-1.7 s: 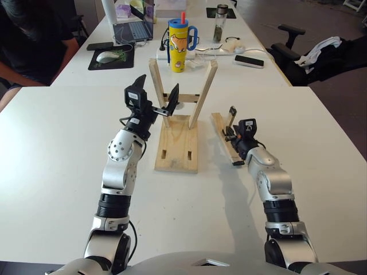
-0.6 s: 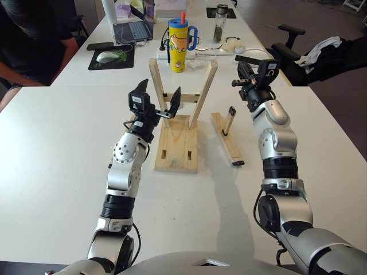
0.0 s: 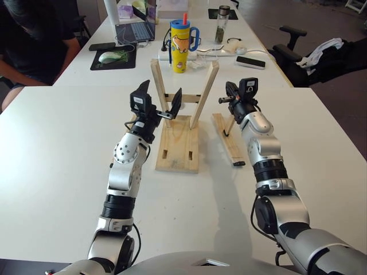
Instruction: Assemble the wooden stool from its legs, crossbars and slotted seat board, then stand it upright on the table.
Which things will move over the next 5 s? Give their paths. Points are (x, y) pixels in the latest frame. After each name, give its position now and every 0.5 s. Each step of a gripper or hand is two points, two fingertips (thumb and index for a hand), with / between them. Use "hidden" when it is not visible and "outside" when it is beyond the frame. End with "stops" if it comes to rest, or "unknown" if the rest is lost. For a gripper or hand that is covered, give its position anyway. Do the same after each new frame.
wooden leg with crossbar: (228, 135) (228, 135) (229, 135) (229, 134) (228, 131) (237, 120) (251, 104) (259, 55) (221, 66) (215, 87) (215, 92)
left gripper: (150, 80)/(181, 88) (149, 81)/(180, 89) (147, 83)/(178, 90) (149, 89)/(178, 95) (155, 95)/(180, 101) (158, 97)/(179, 104) (158, 98)/(175, 104) (159, 87)/(177, 88) (183, 80)/(188, 80) (181, 73)/(187, 73) (184, 73)/(189, 72)
right gripper: (227, 82)/(232, 83) (237, 72)/(242, 73) (226, 93)/(232, 92) (222, 141)/(235, 138) (224, 145)/(240, 142) (231, 137)/(245, 135) (241, 124)/(255, 123) (240, 85)/(257, 84) (215, 104)/(228, 96) (217, 127)/(226, 116) (219, 132)/(228, 121)

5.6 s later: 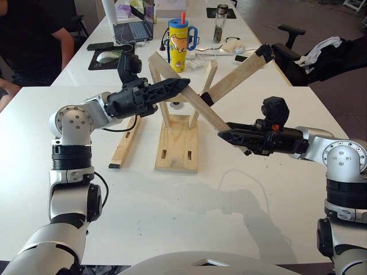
wooden seat board with two legs: (179, 123) (181, 121) (183, 119) (185, 117) stops
wooden leg with crossbar: (213, 94) (189, 91) (166, 87) (142, 84) (155, 97) (164, 108) (164, 116) (167, 119) (171, 123) (178, 128) (180, 131)
left gripper: (183, 81)/(190, 81) (164, 78)/(170, 78) (144, 75)/(150, 76) (124, 72)/(130, 73) (142, 85)/(148, 91) (154, 96)/(159, 105) (155, 103)/(159, 113) (158, 107)/(162, 118) (163, 112)/(167, 123) (171, 117)/(175, 130) (172, 124)/(177, 138)
right gripper: (218, 134)/(226, 123) (213, 143)/(221, 130) (208, 153)/(215, 137) (203, 162)/(210, 144) (200, 142)/(209, 134) (195, 133)/(205, 131) (188, 141)/(199, 138) (186, 142)/(197, 139) (186, 142)/(197, 139) (187, 144)/(198, 140) (187, 145)/(197, 141)
hand on the left: outside outside outside outside outside outside (49, 74)/(53, 81) (32, 71)/(37, 78) (15, 69)/(19, 75) (10, 72)/(12, 77) (10, 73)/(13, 79)
hand on the right: outside outside outside outside outside outside (62, 66)/(64, 70) (55, 57)/(59, 61) (55, 50)/(60, 55) (70, 50)/(75, 55) (71, 48)/(75, 54)

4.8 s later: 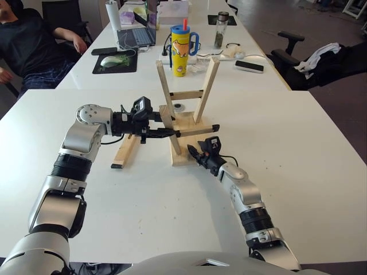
wooden leg with crossbar: (181, 129) (179, 132) (179, 131) (178, 131) (178, 132) (183, 135) (186, 137) (186, 137) (186, 136) (187, 132) (184, 129)
left gripper: (174, 119)/(178, 132) (170, 133)/(175, 146) (164, 73)/(169, 80) (159, 13)/(164, 14) (189, 88)/(193, 89) (134, 46)/(138, 48) (118, 81)/(131, 79) (108, 83)/(125, 82) (105, 95)/(123, 95) (104, 107)/(123, 108) (100, 117)/(122, 118)
right gripper: (188, 145)/(198, 142) (185, 145)/(196, 141) (186, 145)/(196, 141) (186, 146)/(197, 141) (186, 144)/(196, 140) (189, 147)/(200, 142) (194, 146)/(205, 143) (202, 160)/(213, 151) (199, 173)/(206, 161) (195, 170)/(202, 158) (179, 166)/(186, 154)
hand on the left: (10, 73)/(13, 78) (10, 74)/(13, 79) (9, 72)/(12, 78) (8, 70)/(10, 76) (10, 72)/(13, 77) (10, 70)/(14, 76) (9, 70)/(11, 76) (7, 72)/(10, 77) (11, 72)/(15, 77) (19, 71)/(25, 76) (32, 67)/(38, 72)
hand on the right: (76, 48)/(80, 53) (64, 50)/(67, 56) (65, 50)/(68, 56) (65, 50)/(69, 56) (67, 53)/(71, 58) (67, 50)/(71, 56) (61, 50)/(65, 56) (37, 50)/(40, 56) (32, 44)/(35, 50) (30, 45)/(33, 51) (33, 44)/(36, 50)

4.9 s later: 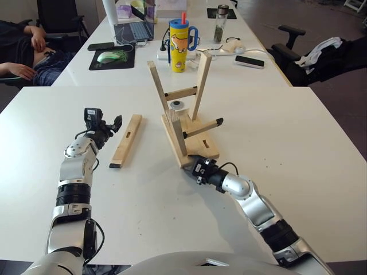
wooden seat board with two legs: (185, 116) (186, 111) (190, 109) (192, 107) (192, 107) (191, 109) (185, 112) stops
wooden leg with crossbar: (186, 131) (176, 122) (190, 120) (198, 119) (198, 119) (193, 120) (158, 120) (161, 121) stops
slotted wooden leg: (126, 141) (126, 141) (126, 141) (126, 141) (126, 141) (126, 140) (126, 137) (159, 66) (203, 60) (236, 121) (230, 139)
left gripper: (99, 115)/(121, 116) (104, 125)/(127, 126) (111, 139)/(134, 143) (114, 148)/(137, 152) (114, 148)/(131, 150) (115, 146)/(128, 147) (116, 143)/(130, 144) (160, 54)/(171, 54) (191, 52)/(200, 57) (197, 135)/(206, 147) (194, 147)/(203, 160)
right gripper: (182, 168)/(189, 155) (167, 159)/(175, 147) (182, 163)/(192, 152) (206, 154)/(217, 146) (221, 135)/(232, 132) (208, 141)/(218, 138) (187, 156)/(196, 152) (216, 139)/(225, 137) (243, 133)/(244, 127) (256, 137)/(244, 128) (251, 137)/(242, 130)
hand on the left: (29, 68)/(36, 73) (41, 65)/(48, 70) (39, 66)/(45, 71) (35, 68)/(42, 73) (28, 70)/(34, 76) (16, 72)/(22, 78) stops

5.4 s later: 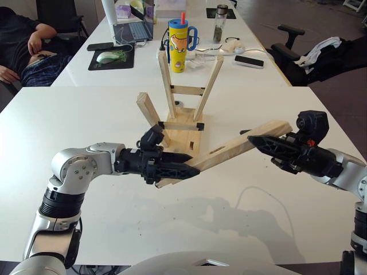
wooden seat board with two legs: (185, 112) (185, 112) (185, 112) (185, 112) (185, 112) (183, 112) (177, 111) (175, 111) (174, 112) (172, 113) (170, 113)
wooden leg with crossbar: (162, 121) (162, 121) (162, 121) (162, 121) (162, 121) (162, 122) (153, 120) (151, 120) (150, 120) (147, 121) (145, 121)
slotted wooden leg: (225, 153) (237, 140) (234, 127) (225, 122) (220, 120) (216, 120) (206, 118) (204, 118) (200, 118) (193, 119) (188, 120)
left gripper: (192, 157)/(200, 171) (188, 151)/(197, 166) (183, 150)/(192, 164) (182, 151)/(191, 165) (183, 151)/(192, 165) (183, 151)/(192, 165) (184, 151)/(193, 165) (169, 150)/(183, 162) (161, 148)/(177, 159) (159, 147)/(175, 158) (157, 147)/(172, 158)
right gripper: (248, 137)/(240, 132) (253, 128)/(250, 122) (243, 118)/(245, 111) (230, 115)/(232, 105) (222, 115)/(222, 103) (217, 118)/(217, 105) (205, 117)/(205, 104) (203, 117)/(204, 104) (199, 116)/(199, 104) (190, 117)/(191, 105) (183, 119)/(185, 107)
hand on the left: (14, 72)/(19, 78) (15, 72)/(21, 78) (18, 72)/(24, 77) (27, 68)/(34, 73) (33, 67)/(39, 72) (26, 70)/(32, 75) (16, 76)/(20, 83) (19, 78)/(23, 85) (23, 81)/(26, 88) (20, 85)/(24, 91) (15, 86)/(19, 92)
hand on the right: (29, 48)/(32, 54) (29, 49)/(32, 55) (31, 49)/(33, 55) (33, 47)/(37, 53) (32, 46)/(37, 53) (32, 48)/(35, 55) (42, 59)/(41, 68) outside outside outside outside

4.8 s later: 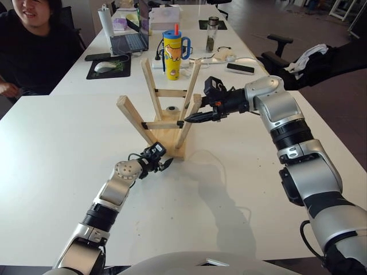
wooden seat board with two legs: (170, 113) (170, 112) (170, 111) (170, 110) (169, 109) (166, 109) (163, 109) stops
wooden leg with crossbar: (145, 121) (144, 119) (143, 117) (142, 115) (140, 114) (135, 114) (132, 115) stops
slotted wooden leg: (189, 120) (186, 120) (184, 119) (182, 119) (180, 117) (176, 117) (173, 117) stops
left gripper: (158, 147)/(173, 159) (156, 146)/(171, 157) (154, 145)/(170, 156) (153, 144)/(168, 154) (152, 143)/(169, 154) (149, 124)/(162, 132) (157, 105)/(165, 116) (154, 108)/(159, 115) (142, 120)/(144, 120) (147, 137)/(150, 138) (147, 139)/(150, 140)
right gripper: (184, 120)/(186, 107) (180, 118)/(183, 106) (177, 117)/(181, 105) (173, 115)/(178, 104) (171, 113)/(177, 102) (168, 113)/(173, 102) (165, 114)/(169, 103) stops

